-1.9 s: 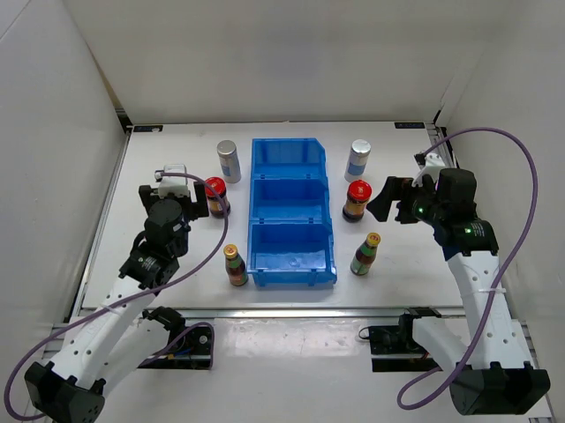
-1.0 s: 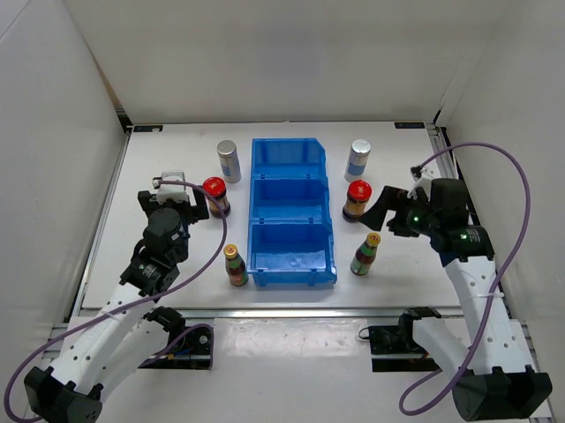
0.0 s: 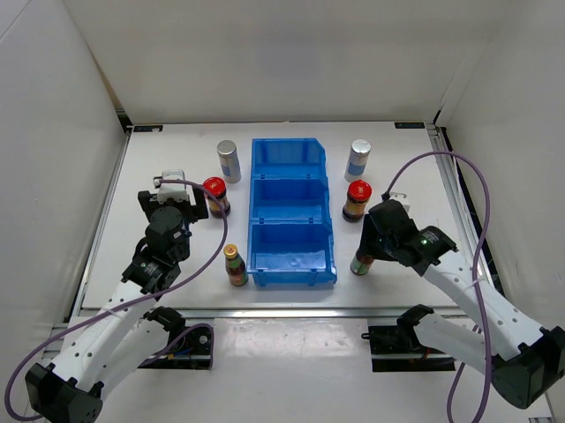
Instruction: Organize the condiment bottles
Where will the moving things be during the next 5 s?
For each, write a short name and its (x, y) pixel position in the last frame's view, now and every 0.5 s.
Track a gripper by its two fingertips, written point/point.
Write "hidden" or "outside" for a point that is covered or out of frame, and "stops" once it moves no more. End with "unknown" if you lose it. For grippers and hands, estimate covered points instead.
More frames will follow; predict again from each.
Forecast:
yellow-capped sauce bottle: (365, 255) (359, 248) (354, 242) (328, 236) (319, 239) stops
yellow-capped sauce bottle: (235, 265) (235, 265) (235, 265) (235, 265) (235, 265) (235, 265) (235, 265) (235, 265) (234, 258) (232, 228) (252, 223)
robot's left gripper: (161, 194)/(195, 190) (161, 195)/(195, 192) (161, 195)/(196, 192) (162, 195)/(196, 192) (164, 203)/(197, 200) (174, 190)/(208, 190) (221, 229)/(246, 238) (232, 246)/(256, 252) (232, 244)/(245, 246) (218, 208)/(231, 211) (247, 198)/(259, 202)
robot's right gripper: (361, 248)/(382, 251) (366, 243)/(381, 245) (357, 239)/(372, 238) (322, 229)/(336, 225) (310, 236)/(324, 232) (301, 214)/(335, 205) (324, 207)/(360, 199) (322, 212)/(357, 203) (326, 210)/(361, 202) (327, 210)/(362, 202) (332, 208)/(368, 203)

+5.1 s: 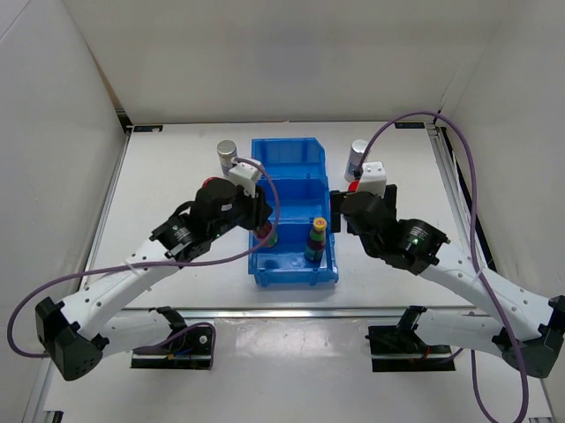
yellow-capped sauce bottle: (263, 227) (266, 246) stops
red-lidded jar: (356, 201) (356, 201) (356, 201) (356, 201) (356, 201) (351, 196) (318, 180) (316, 192) (315, 202) stops
robot's left gripper: (260, 204)/(272, 209) (267, 222)/(278, 227) (261, 209)/(289, 220) (185, 182)/(221, 186) (171, 208)/(204, 210) (170, 207)/(204, 209) (170, 207)/(204, 209) (170, 207)/(203, 209) (178, 179)/(211, 179) (199, 187)/(227, 187) (204, 192)/(226, 190)
robot's right gripper: (337, 211)/(374, 207) (346, 211)/(383, 209) (363, 211)/(399, 212) (356, 194)/(387, 197) (344, 195)/(367, 197) (341, 190)/(363, 188) (306, 178)/(328, 172) (300, 201)/(327, 193) (307, 165)/(338, 158) (323, 191)/(354, 184) (329, 197)/(360, 189)

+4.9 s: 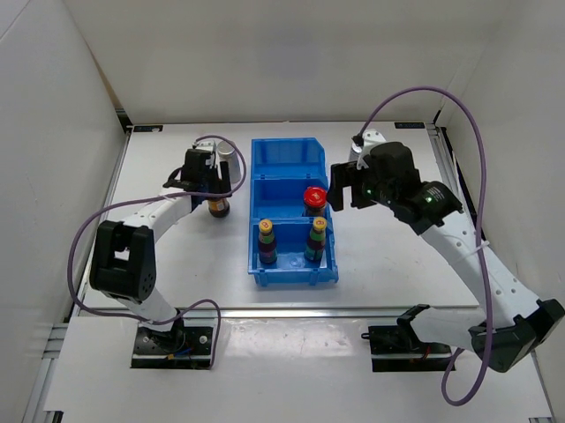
red-lidded jar: (217, 197) (218, 171) (270, 176) (272, 195) stops
silver-capped white shaker: (358, 160) (358, 160) (358, 160) (358, 160) (358, 160) (358, 160) (358, 160) (353, 159) (318, 150) (307, 153) (306, 157)
robot's left gripper: (203, 191)/(227, 190) (204, 167)/(228, 168) (262, 156)/(283, 162) (264, 188)/(285, 195) (260, 163)/(287, 173) (186, 188)/(219, 193) (181, 206)/(213, 210) (179, 204)/(212, 207) (179, 204)/(212, 207) (179, 204)/(212, 207) (180, 201)/(213, 202)
robot's right gripper: (327, 196)/(358, 189) (334, 198)/(366, 190) (340, 205)/(372, 197) (351, 212)/(384, 203) (352, 202)/(386, 196) (347, 143)/(378, 144) (344, 155)/(372, 157) (350, 157)/(368, 157) (302, 140)/(320, 135) (301, 161)/(318, 156) (306, 139)/(334, 133)

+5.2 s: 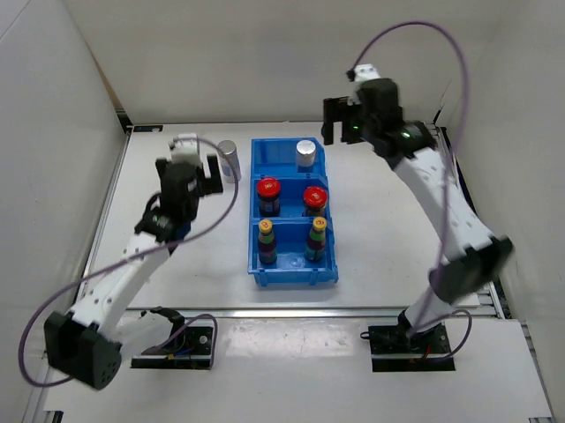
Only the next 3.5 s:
silver-capped white shaker: (229, 161) (229, 161) (228, 161) (245, 146) (274, 123) (271, 154) stops
robot's left gripper: (182, 173)/(214, 171) (211, 144)/(238, 143) (219, 154)/(242, 153) (221, 132)/(240, 133) (266, 112)/(285, 117) (262, 149)/(282, 154) (246, 126)/(274, 131) (174, 175)/(210, 180)
robot's right gripper: (323, 131)/(356, 126) (333, 191)/(362, 184) (337, 202)/(365, 193) (337, 206)/(365, 197) (338, 208)/(367, 199) (345, 212)/(374, 203) (355, 211)/(388, 205) (358, 210)/(391, 207)

